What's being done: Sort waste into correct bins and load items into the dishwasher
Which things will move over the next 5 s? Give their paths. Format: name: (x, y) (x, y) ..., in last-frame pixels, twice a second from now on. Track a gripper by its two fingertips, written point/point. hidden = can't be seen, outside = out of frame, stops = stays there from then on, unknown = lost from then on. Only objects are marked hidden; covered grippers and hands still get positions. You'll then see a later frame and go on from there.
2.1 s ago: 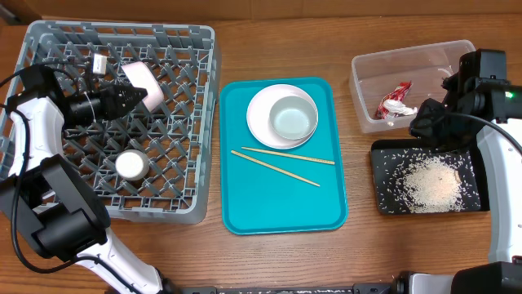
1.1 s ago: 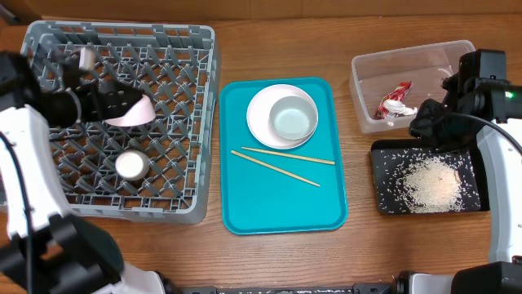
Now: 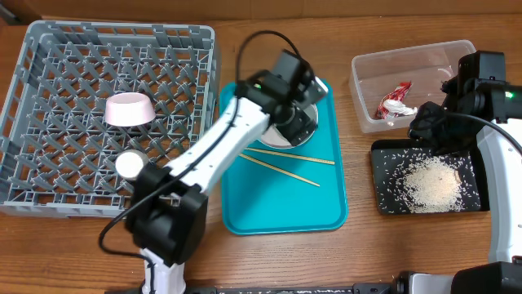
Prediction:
pale grey bowl: (293, 118) (293, 118) (293, 118) hidden hidden (179, 57) (167, 73) (158, 86) stops
robot's left gripper: (283, 104)/(306, 130) (289, 127)/(297, 137) (290, 138)/(290, 138) (285, 122)/(285, 122) (224, 64)/(224, 64) (181, 58)/(181, 58) (160, 68)/(160, 68) (135, 77)/(143, 66) (142, 67)/(176, 65) (251, 109)/(278, 137) (271, 148)/(288, 177)
robot's right gripper: (410, 133)/(431, 143) (410, 133)/(431, 143) (410, 134)/(431, 144) (410, 134)/(431, 144) (410, 134)/(432, 144) (410, 135)/(432, 144) (410, 135)/(432, 144) (410, 135)/(432, 145) (414, 137)/(436, 147) (423, 138)/(448, 150) (423, 138)/(449, 150)

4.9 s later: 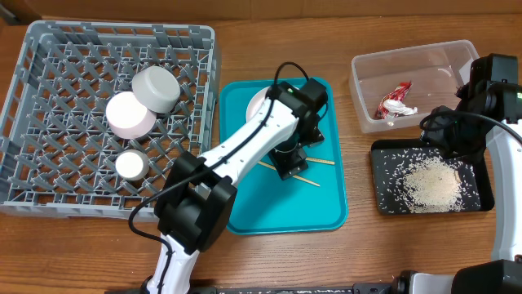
wooden chopstick: (288, 155) (288, 155) (287, 155) (288, 155) (288, 155) (288, 155) (288, 156) (285, 161) (282, 170) (284, 171) (287, 172)
wooden chopstick: (275, 168) (275, 168) (280, 156) (280, 156) (280, 156) (280, 156) (280, 156) (279, 164) (278, 175) (277, 178) (280, 180)
robot's left gripper: (270, 147)/(287, 175) (263, 166)/(277, 193) (265, 157)/(277, 182) (280, 153)/(290, 183) (285, 154)/(293, 182) (279, 148)/(290, 179) (283, 144)/(294, 176) (277, 163)/(283, 182) (275, 173)/(278, 182) (278, 178)/(279, 181) (278, 179)/(279, 180)

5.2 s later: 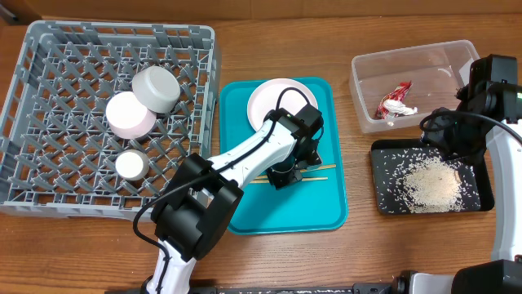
wooden chopstick: (289, 172) (289, 172) (287, 172) (285, 173) (259, 101) (247, 53) stops
wooden chopstick: (281, 180) (281, 180) (279, 179) (278, 179) (281, 165) (283, 156) (283, 156) (283, 157) (283, 164) (282, 170) (233, 129)
pale pink plate: (282, 109) (282, 109) (282, 109) (282, 109) (282, 109) (282, 109) (282, 109) (283, 110) (290, 111) (296, 112) (298, 113)
robot's left gripper: (277, 178)/(279, 182) (280, 163)/(289, 182) (278, 173)/(282, 181) (277, 179)/(278, 180) (282, 172)/(282, 172) (275, 154)/(275, 154) (279, 150)/(292, 155) (282, 157)/(303, 150) (285, 165)/(291, 163) (286, 174)/(286, 174) (249, 128)/(249, 128)

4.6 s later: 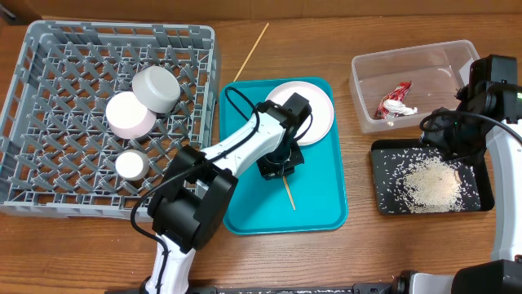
wooden chopstick: (282, 171) (220, 118) (192, 100) hidden hidden hidden hidden hidden hidden hidden hidden
robot's left gripper: (283, 175)/(283, 175) (229, 119)/(229, 119) (193, 116)/(193, 116) (183, 88)/(212, 93) (206, 35)/(246, 45) (217, 30)/(253, 39) (243, 40)/(275, 54) (237, 52)/(268, 65) (237, 43)/(266, 55) (239, 54)/(263, 63) (247, 60)/(256, 64)

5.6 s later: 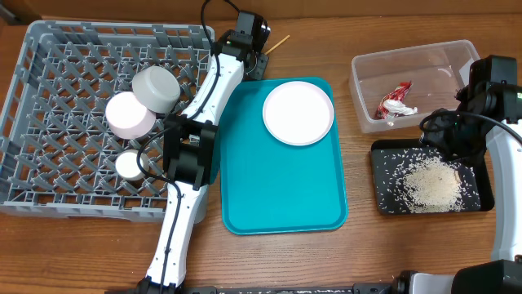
wooden chopstick: (260, 57) (254, 54) hidden hidden hidden hidden (217, 41) (199, 61) (185, 95) (190, 108) hidden
robot's left gripper: (249, 63)/(253, 65) (249, 63)/(250, 64) (243, 61)/(243, 61) (241, 59)/(241, 59) (239, 63)/(239, 63) (239, 57)/(240, 57) (228, 50)/(228, 50) (190, 78)/(191, 78) (187, 113)/(187, 113) (190, 117)/(191, 117) (190, 138)/(198, 138)

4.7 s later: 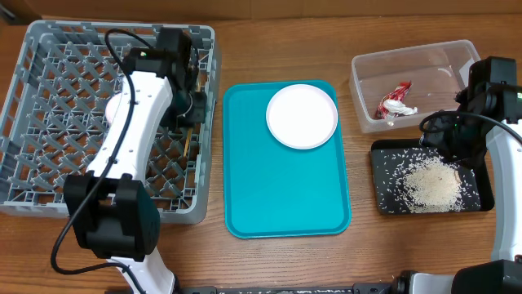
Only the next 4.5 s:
pale pink plate: (302, 116) (302, 116) (302, 116) (301, 116) (287, 115) (242, 96) (215, 85) (208, 92) (200, 101) (197, 109)
robot's left gripper: (192, 125)/(192, 125) (185, 140)/(198, 141) (227, 84)/(254, 94) (301, 125)/(313, 148) (299, 141)/(299, 141) (272, 98)/(272, 98) (225, 81)/(225, 81) (219, 91)/(219, 91) (212, 96)/(213, 96) (155, 93)/(194, 93)
robot's right gripper: (423, 144)/(449, 156) (423, 144)/(449, 157) (423, 144)/(449, 156) (421, 143)/(451, 157) (421, 143)/(451, 157) (421, 143)/(451, 158) (421, 143)/(451, 158) (421, 143)/(451, 158) (421, 143)/(451, 158) (400, 119)/(430, 132)

